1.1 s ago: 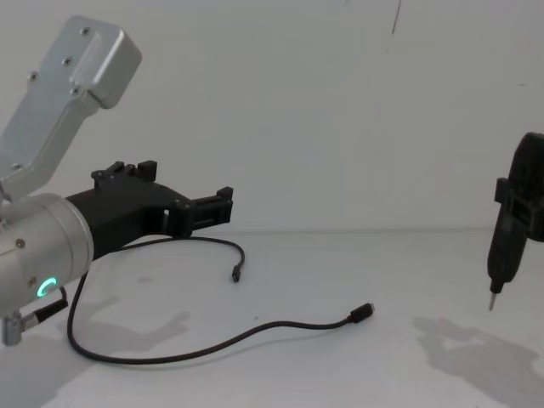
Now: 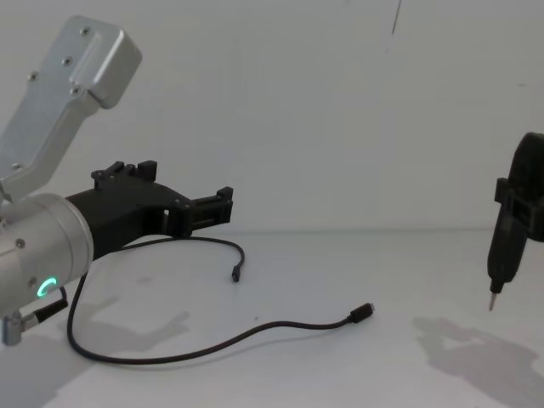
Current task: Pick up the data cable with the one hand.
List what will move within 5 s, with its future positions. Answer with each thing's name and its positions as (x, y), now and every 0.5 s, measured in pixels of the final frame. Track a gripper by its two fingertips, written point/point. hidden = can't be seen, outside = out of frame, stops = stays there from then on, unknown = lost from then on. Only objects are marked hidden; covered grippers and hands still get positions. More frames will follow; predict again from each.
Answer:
black data cable: (194, 308) (194, 308) (194, 308) (194, 308) (194, 308) (194, 308) (194, 308) (193, 307) (187, 303) (181, 300) (190, 292)
black electric screwdriver: (516, 212) (516, 212) (516, 212) (516, 212) (516, 212) (516, 212) (516, 212) (516, 212) (516, 212) (516, 206) (513, 172)
left gripper: (226, 203)/(150, 173) (256, 227)/(183, 193) (286, 252)/(216, 213) (300, 292)/(238, 250) (297, 309)/(241, 271) (291, 321)/(238, 286) (289, 332)/(240, 299) (285, 339)/(244, 310) (271, 332)/(254, 319) (266, 324)/(260, 319) (273, 306)/(268, 300)
right gripper: (501, 190)/(522, 187) (501, 190)/(522, 187) (501, 190)/(522, 187) (501, 190)/(522, 187) (501, 190)/(522, 187) (501, 190)/(522, 187) (501, 190)/(522, 187) (501, 190)/(522, 187) (501, 190)/(522, 187) (501, 185)/(522, 182) (499, 152)/(520, 150)

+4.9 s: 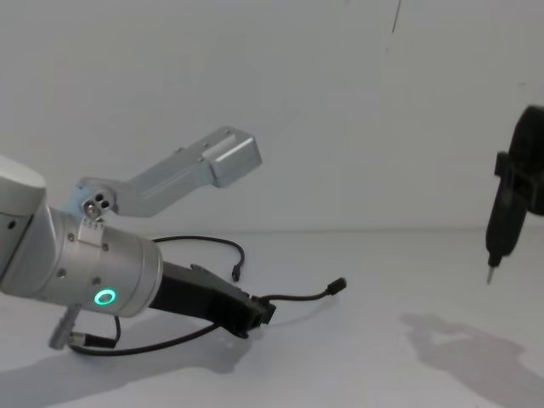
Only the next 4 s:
black data cable: (186, 297) (204, 275) (215, 259) (220, 251) stops
black electric screwdriver: (515, 184) (506, 124) (481, 88) (461, 65) (454, 62) (454, 66) (453, 70) (452, 73) (450, 76)
left gripper: (270, 314)/(265, 309) (282, 273)/(277, 268) (286, 247)/(281, 241) (288, 234)/(283, 227) (288, 231)/(283, 224) stops
right gripper: (501, 164)/(522, 161) (492, 102)/(513, 103) (470, 63)/(489, 68) (452, 36)/(471, 43) (446, 33)/(465, 40) (445, 39)/(464, 46) (444, 42)/(463, 49) (443, 44)/(461, 51) (441, 47)/(460, 54)

